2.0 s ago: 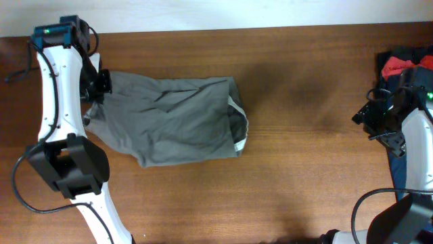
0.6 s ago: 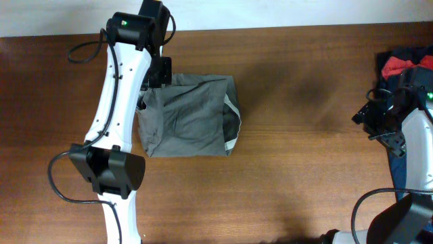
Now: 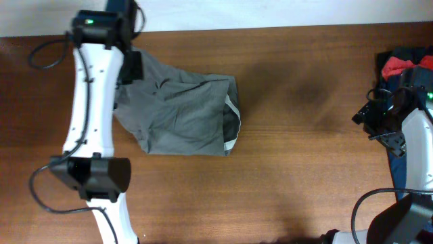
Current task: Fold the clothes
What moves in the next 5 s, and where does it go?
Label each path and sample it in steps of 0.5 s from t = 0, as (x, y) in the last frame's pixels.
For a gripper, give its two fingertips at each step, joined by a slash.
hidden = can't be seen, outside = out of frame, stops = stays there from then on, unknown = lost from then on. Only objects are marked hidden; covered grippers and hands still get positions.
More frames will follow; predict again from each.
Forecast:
grey shorts: (179, 108) (166, 106) (163, 104) (174, 103) (180, 103) (163, 105) (159, 105) (171, 104) (183, 103) (195, 102) (203, 102)
robot's left gripper: (119, 82)/(121, 81) (100, 79)/(103, 79) (106, 76)/(109, 76) (132, 76)/(135, 76) (134, 83)/(137, 82) (94, 85)/(96, 84) (120, 77)/(123, 77) (149, 79)/(151, 79) (156, 80)/(158, 80) (172, 77)/(174, 77) (180, 81)/(181, 80)

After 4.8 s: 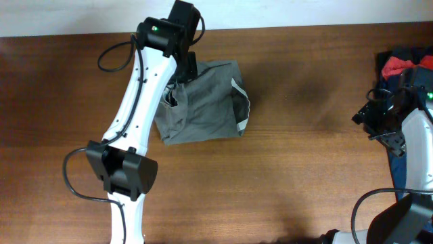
grey shorts: (202, 102) (204, 102) (202, 101) (177, 99) (132, 95) (143, 94) (153, 91) (161, 89) (167, 88) (166, 86) (164, 84)
robot's left gripper: (177, 78)/(178, 78) (185, 80)/(186, 80) (172, 81)/(174, 81) (115, 73)/(117, 73) (82, 72)/(84, 71) (114, 69)/(116, 69) (133, 65)/(135, 64) (143, 59)/(148, 58) (164, 56)/(187, 51) (153, 68)/(185, 61) (102, 88)/(132, 72)

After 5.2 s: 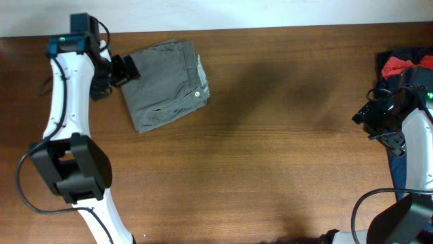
grey shorts: (163, 83) (163, 83) (163, 83) (168, 83) (175, 83) (205, 97) (223, 110) (226, 116) (219, 113) (220, 105) (214, 97)
robot's left gripper: (112, 96)/(140, 80) (111, 107)/(135, 89) (125, 118)/(146, 101) (137, 113)/(150, 103) (156, 109)/(156, 108) (187, 123)/(187, 123) (208, 141)/(209, 141) (189, 131)/(190, 131) (187, 126)/(187, 126) (190, 117)/(190, 117) (181, 110)/(181, 110)

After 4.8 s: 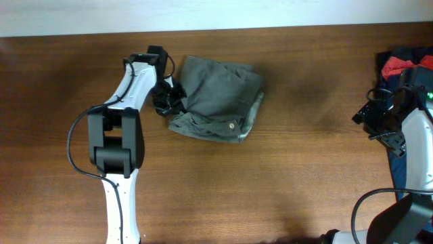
robot's left gripper: (185, 112)/(185, 112) (181, 112)/(181, 112) (182, 115)/(184, 113) (174, 121)/(196, 103) (157, 115)/(178, 104) (181, 95)/(181, 95) (215, 102)/(215, 102) (231, 115)/(231, 115) (237, 109)/(243, 109) (210, 86)/(238, 89) (191, 65)/(227, 69)

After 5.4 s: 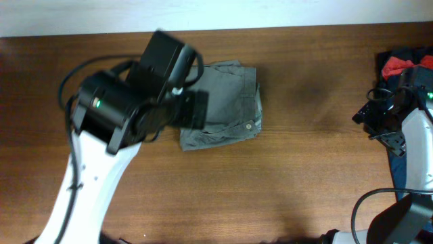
robot's left gripper: (154, 103)/(198, 109) (151, 134)/(191, 135) (156, 144)/(194, 146) stops
robot's right gripper: (359, 123)/(388, 147) (359, 123)/(388, 146) (359, 123)/(388, 146) (359, 123)/(388, 146) (330, 128)/(355, 152) (328, 142)/(357, 160) (331, 172)/(364, 188) (339, 164)/(375, 179) (316, 151)/(352, 148) (303, 145)/(336, 137) (310, 142)/(345, 141)

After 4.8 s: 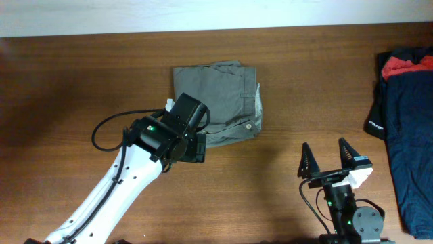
robot's left gripper: (158, 146)/(195, 148) (158, 146)/(195, 148) (158, 146)/(195, 148) (158, 146)/(195, 148) (159, 145)/(195, 148) (135, 140)/(173, 139) (112, 156)/(148, 151) (110, 153)/(145, 148) (106, 155)/(142, 150) (107, 154)/(142, 150) (109, 158)/(143, 153)
robot's right gripper: (305, 144)/(339, 139) (311, 145)/(345, 147) stops

